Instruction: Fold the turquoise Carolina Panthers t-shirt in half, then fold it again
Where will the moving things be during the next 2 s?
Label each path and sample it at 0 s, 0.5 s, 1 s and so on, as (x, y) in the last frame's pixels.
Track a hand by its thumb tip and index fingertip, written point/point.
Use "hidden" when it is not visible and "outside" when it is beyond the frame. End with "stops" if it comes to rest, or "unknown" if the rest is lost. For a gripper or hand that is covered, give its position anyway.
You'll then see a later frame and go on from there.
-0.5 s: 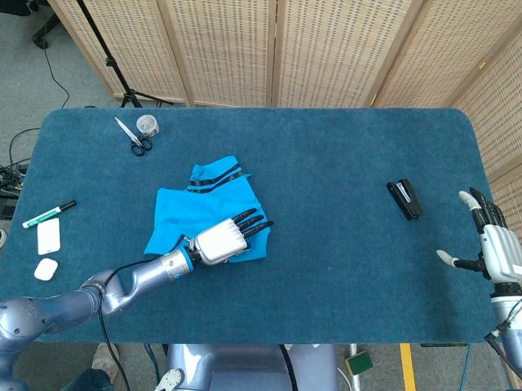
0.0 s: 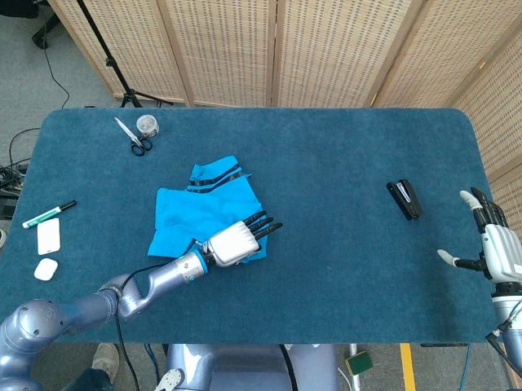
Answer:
left robot hand: (248, 257)/(259, 249) (252, 258)/(263, 250) (252, 270)/(281, 245) (254, 262)/(288, 223) (245, 253)/(275, 209)

